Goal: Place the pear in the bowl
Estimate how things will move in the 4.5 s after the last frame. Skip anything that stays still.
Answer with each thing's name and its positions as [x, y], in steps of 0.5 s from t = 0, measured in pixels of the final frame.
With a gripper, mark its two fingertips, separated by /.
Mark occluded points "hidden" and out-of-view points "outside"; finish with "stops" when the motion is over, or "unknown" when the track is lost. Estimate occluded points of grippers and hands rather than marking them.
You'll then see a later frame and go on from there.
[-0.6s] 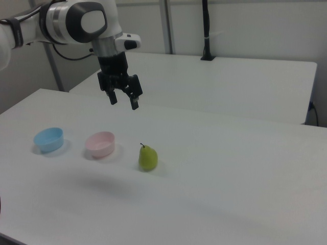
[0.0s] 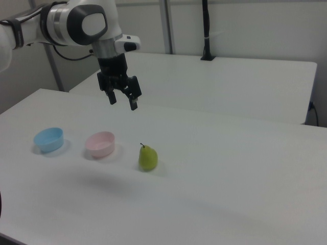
green pear: [148, 158] [148, 158] [149, 158] [148, 155] [143, 139] [137, 127] [124, 132] [111, 137] [101, 141] [101, 141]
gripper: [134, 109]/[115, 104] [146, 126]/[127, 121] [160, 152]/[140, 149] [159, 159]/[140, 158] [158, 154]/[144, 153] [141, 126]/[126, 124] [105, 124]/[92, 122] [105, 138]/[92, 136] [109, 136]/[92, 135] [112, 118]/[95, 116]

